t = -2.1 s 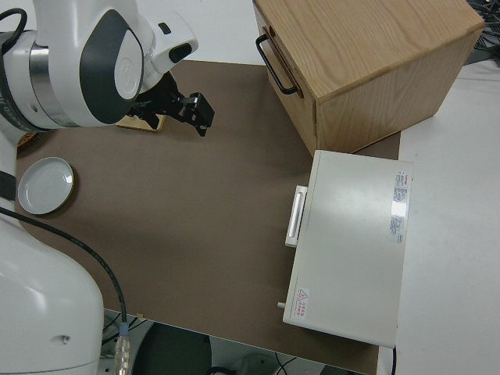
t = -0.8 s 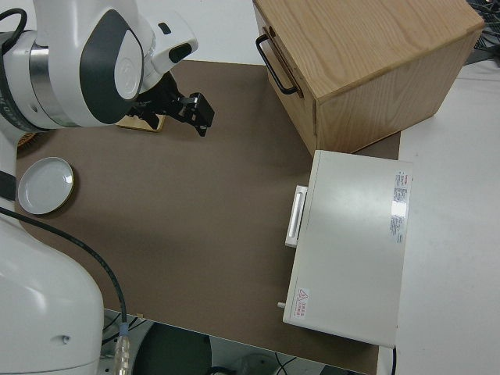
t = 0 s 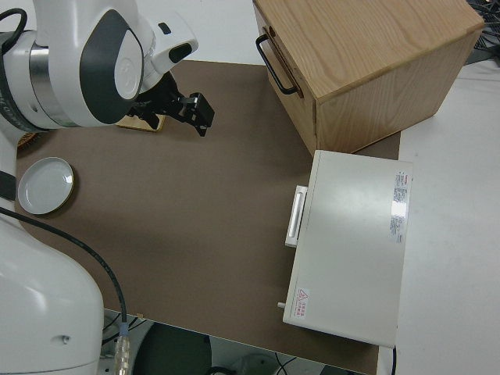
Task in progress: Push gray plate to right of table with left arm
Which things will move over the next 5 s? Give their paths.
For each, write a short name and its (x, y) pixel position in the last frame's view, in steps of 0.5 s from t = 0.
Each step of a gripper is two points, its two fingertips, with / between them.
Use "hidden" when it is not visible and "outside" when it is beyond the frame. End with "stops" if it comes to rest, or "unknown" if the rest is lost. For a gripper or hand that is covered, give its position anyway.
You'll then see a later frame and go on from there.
gray plate: (45, 186) (45, 186) (45, 186) (45, 186) (45, 186) (45, 186) (46, 187) (46, 189) (47, 191) (50, 192) (53, 193)
left gripper: outside outside outside outside (9, 186)/(12, 181) (16, 189)/(18, 185) (20, 193)/(22, 188) (22, 196)/(24, 191) (24, 198)/(27, 193) (27, 198)/(29, 193) (30, 199)/(32, 194)

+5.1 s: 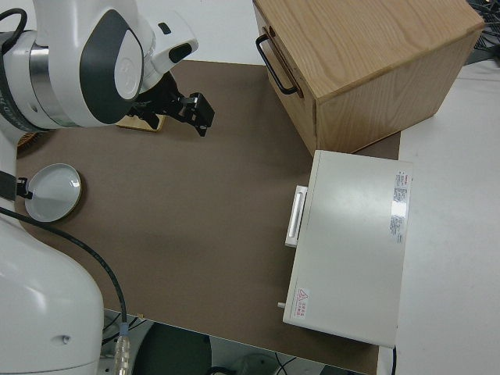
gray plate: (53, 193) (65, 198) (77, 204) (98, 208) (119, 212) (140, 217) (155, 218) (170, 220) stops
left gripper: (30, 199)/(33, 194) (42, 204)/(44, 198) (53, 208)/(55, 202) (74, 209)/(77, 204) (95, 210)/(98, 205) (116, 212)/(119, 206) (130, 215)/(133, 210) (144, 219)/(147, 213) (150, 221)/(152, 215) (148, 219)/(151, 213) (145, 216)/(148, 209)

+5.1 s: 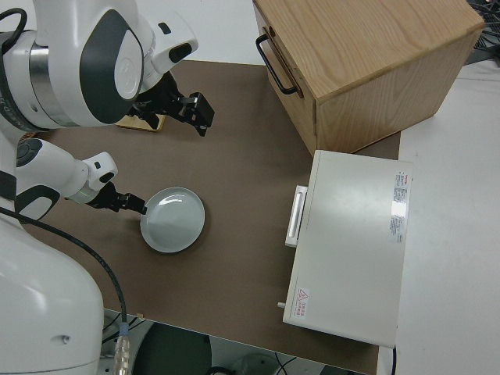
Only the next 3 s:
left gripper: (144, 215)/(147, 209) (108, 198)/(111, 192) (77, 183)/(80, 177) outside outside outside outside

